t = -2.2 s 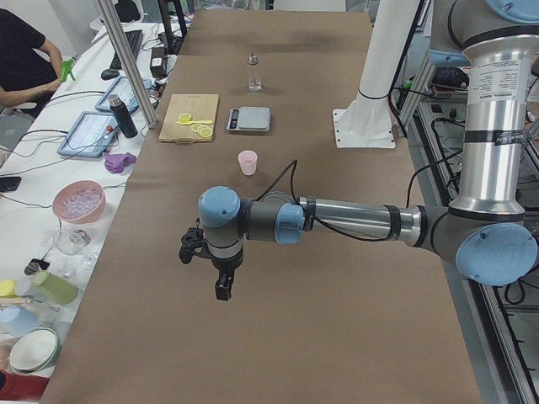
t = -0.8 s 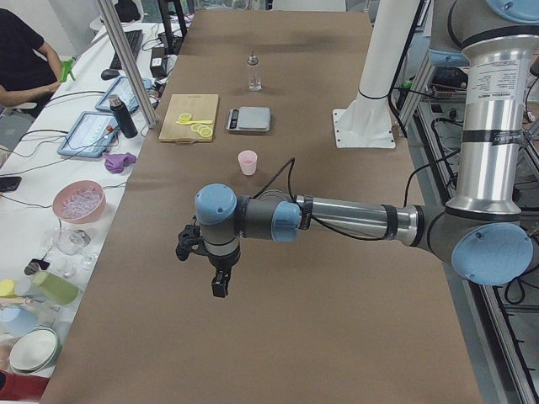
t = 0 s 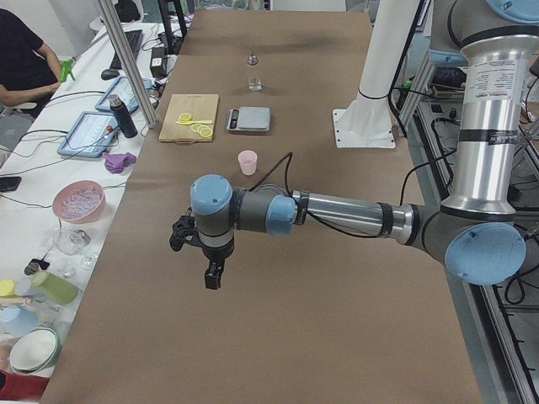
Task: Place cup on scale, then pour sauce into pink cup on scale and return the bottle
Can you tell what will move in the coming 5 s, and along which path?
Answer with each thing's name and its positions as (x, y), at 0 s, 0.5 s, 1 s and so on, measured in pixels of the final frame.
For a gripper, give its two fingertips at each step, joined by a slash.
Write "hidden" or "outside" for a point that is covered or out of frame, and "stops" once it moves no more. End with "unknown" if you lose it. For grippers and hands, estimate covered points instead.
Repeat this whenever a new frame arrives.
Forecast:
pink plastic cup: (248, 162) (248, 162) (248, 162) (248, 162) (248, 162) (248, 162) (248, 162) (248, 162) (248, 162) (247, 157) (246, 137)
robot's left gripper: (217, 285)/(226, 256) (217, 280)/(227, 252) (218, 255)/(224, 227) (227, 200)/(228, 177) (239, 173)/(237, 154) (245, 170)/(242, 153) (246, 173)/(244, 157) (247, 173)/(245, 159) (249, 171)/(248, 161) (249, 166)/(249, 165) (250, 151)/(250, 151)

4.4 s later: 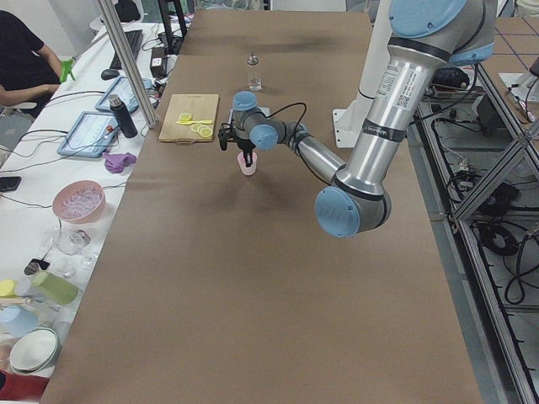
pink plastic cup: (248, 162) (246, 142) (245, 122) (245, 107) (249, 107) stops
robot's left gripper: (249, 168)/(248, 165) (250, 156)/(250, 156) (247, 128)/(247, 128) (249, 107)/(249, 107) (253, 108)/(253, 108) (254, 109)/(254, 108) (254, 109)/(254, 109) (255, 109)/(251, 102) (254, 111)/(249, 97) (248, 122)/(244, 107) (247, 131)/(243, 116)
robot's right gripper: (268, 11)/(269, 5) (268, 11)/(269, 5) (268, 11)/(269, 6) (268, 11)/(269, 6) (268, 12)/(269, 6) (268, 11)/(269, 6) (268, 11)/(268, 6) (267, 10)/(268, 5) (265, 3)/outside (264, 5)/outside (269, 29)/(263, 22)

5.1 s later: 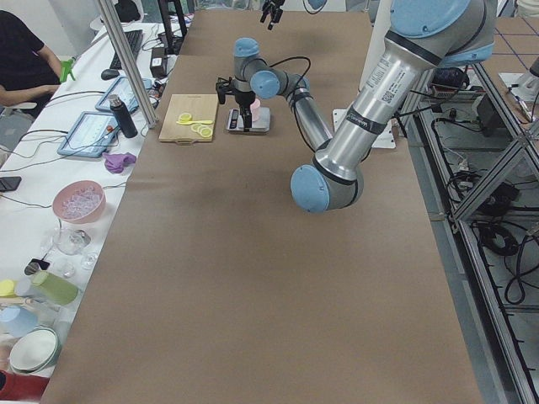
robot's left gripper: (246, 132)/(243, 117) (247, 135)/(244, 120) (245, 141)/(242, 126) (245, 144)/(242, 129) stops
robot's right gripper: (270, 31)/(264, 24) (278, 49)/(271, 41) (280, 62)/(273, 54) (275, 65)/(269, 56) (271, 71)/(265, 61) (268, 76)/(262, 67) (265, 75)/(259, 66) (261, 73)/(255, 64) (258, 75)/(252, 66) stops

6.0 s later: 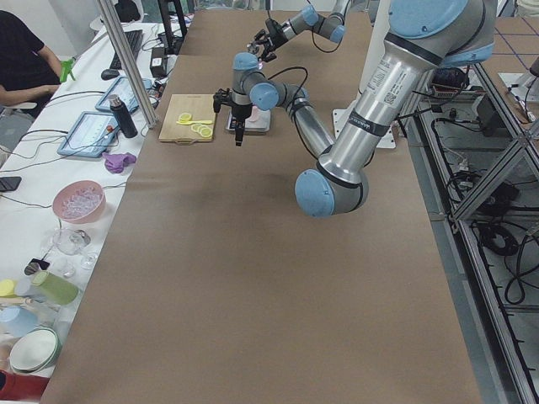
clear glass sauce bottle: (255, 56) (257, 58) (256, 63) (255, 68) (251, 70) (247, 71) (245, 73) (246, 75) (247, 77) (248, 75) (246, 65)
robot's left gripper: (239, 146)/(241, 132) (221, 151)/(224, 135) (209, 165)/(214, 148) (207, 192)/(213, 174) (207, 207)/(214, 188) (207, 211)/(214, 192) stops
robot's right gripper: (255, 62)/(251, 51) (258, 67)/(253, 54) (259, 70)/(253, 58) (256, 74)/(250, 63) (251, 80)/(245, 69) (247, 81)/(241, 70) (246, 79)/(240, 70) (246, 79)/(241, 70) (247, 82)/(242, 71) (249, 84)/(243, 71) (247, 74)/(242, 61)

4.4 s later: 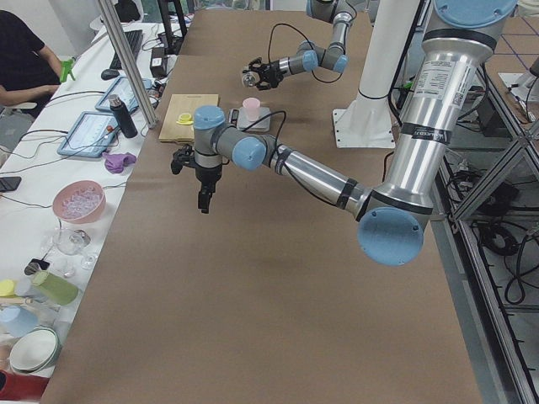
clear glass sauce bottle: (248, 78) (247, 67) (244, 61) (242, 56) (239, 58) (237, 61) stops
robot's left gripper: (205, 212)/(212, 193) (205, 211)/(212, 192) (202, 216)/(210, 197) (199, 238)/(212, 218) (199, 247)/(212, 226) stops
robot's right gripper: (249, 85)/(244, 73) (247, 76)/(242, 63) (244, 67)/(241, 56) (241, 60)/(239, 50) (239, 60)/(238, 53) (235, 62)/(234, 55) stops

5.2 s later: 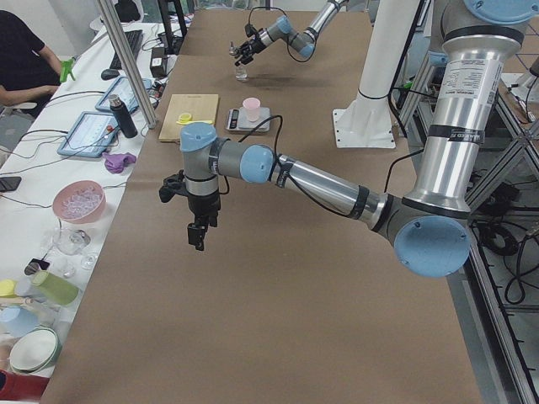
robot's left gripper: (201, 249)/(213, 228) (201, 249)/(213, 228) (201, 250)/(214, 228) (203, 251)/(216, 230) (205, 252)/(218, 230) (214, 262)/(226, 239) (228, 283)/(237, 257) (246, 306)/(252, 276) (243, 313)/(250, 282) stops
robot's right gripper: (237, 65)/(236, 58) (239, 66)/(237, 56) (248, 61)/(246, 52) (264, 45)/(260, 37) (255, 15)/(250, 7) (256, 1)/outside (265, 6)/outside (273, 10)/(274, 3) stops

